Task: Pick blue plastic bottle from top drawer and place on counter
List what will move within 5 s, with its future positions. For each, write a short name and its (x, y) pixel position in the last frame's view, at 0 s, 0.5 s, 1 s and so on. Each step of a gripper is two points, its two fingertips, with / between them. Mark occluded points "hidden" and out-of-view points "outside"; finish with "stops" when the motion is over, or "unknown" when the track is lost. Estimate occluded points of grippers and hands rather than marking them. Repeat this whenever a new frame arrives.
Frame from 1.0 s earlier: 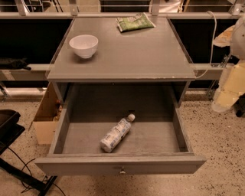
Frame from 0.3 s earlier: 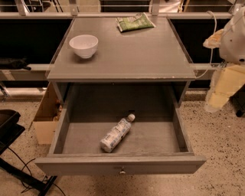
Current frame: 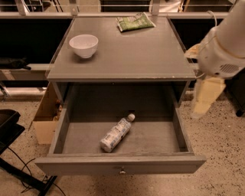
plastic bottle with blue and white label: (117, 134) (117, 134) (117, 134) (117, 134) (117, 134) (117, 135) (118, 136) (115, 136) (113, 135) (109, 125) (113, 107)
robot gripper with yellow fingers: (185, 55)/(196, 116) (157, 82)/(178, 131) (137, 104)/(166, 142) (124, 113)/(153, 146) (118, 119)/(142, 147) (114, 124)/(133, 146) (111, 130)/(123, 145) (109, 129)/(121, 145) (107, 129)/(119, 145) (102, 118)/(116, 135) (105, 99)/(120, 116)

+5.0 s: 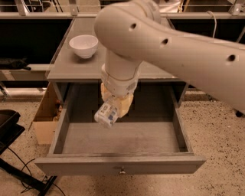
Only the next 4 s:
plastic bottle with blue and white label: (113, 107) (124, 76) (131, 55) (140, 41) (147, 46) (151, 53) (150, 54) (148, 56) (147, 58)
robot gripper with yellow fingers: (105, 99)/(120, 116) (115, 69)/(133, 86) (122, 48)/(139, 63) (133, 35)/(146, 49) (141, 39)/(153, 55) (145, 45)/(157, 61) (145, 46)/(156, 62) (143, 41)/(158, 64) (140, 36)/(161, 67)

